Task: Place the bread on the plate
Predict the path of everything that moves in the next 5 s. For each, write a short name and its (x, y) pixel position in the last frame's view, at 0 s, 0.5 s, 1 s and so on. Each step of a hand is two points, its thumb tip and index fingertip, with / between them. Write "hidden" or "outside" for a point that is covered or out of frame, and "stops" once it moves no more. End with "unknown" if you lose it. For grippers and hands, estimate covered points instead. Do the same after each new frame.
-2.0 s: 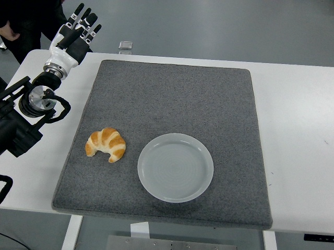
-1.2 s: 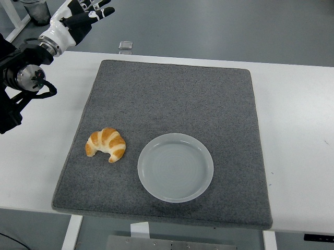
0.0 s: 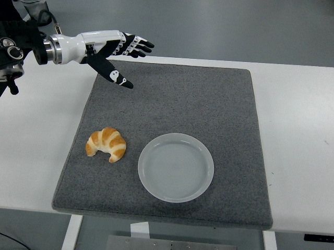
croissant: (106, 144) (106, 144) (106, 144) (106, 144) (106, 144) (106, 144) (106, 144) (106, 145) (106, 144) (109, 127) (126, 71)
black and white robot hand: (132, 86)/(153, 46) (123, 109)/(153, 72) (96, 126)/(134, 96) (94, 146)/(134, 121) (94, 153)/(132, 131) (95, 155)/(129, 139) (98, 155)/(128, 145) (102, 155)/(126, 149) (105, 152)/(125, 148) (109, 136)/(129, 131) (126, 81)/(148, 75)

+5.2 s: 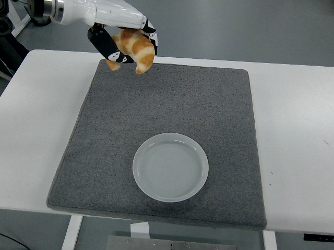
croissant: (132, 49) (175, 71) (189, 125) (176, 153) (166, 162) (164, 164) (167, 166) stops
black and white robot hand: (133, 60)/(156, 53) (174, 81)/(199, 75) (186, 133)/(212, 132) (173, 159)/(196, 161) (163, 167)/(184, 170) (161, 170)/(182, 173) (163, 171)/(199, 164) (174, 95)/(196, 73) (163, 18)/(157, 0) (120, 8)/(106, 0) (93, 12)/(81, 5)

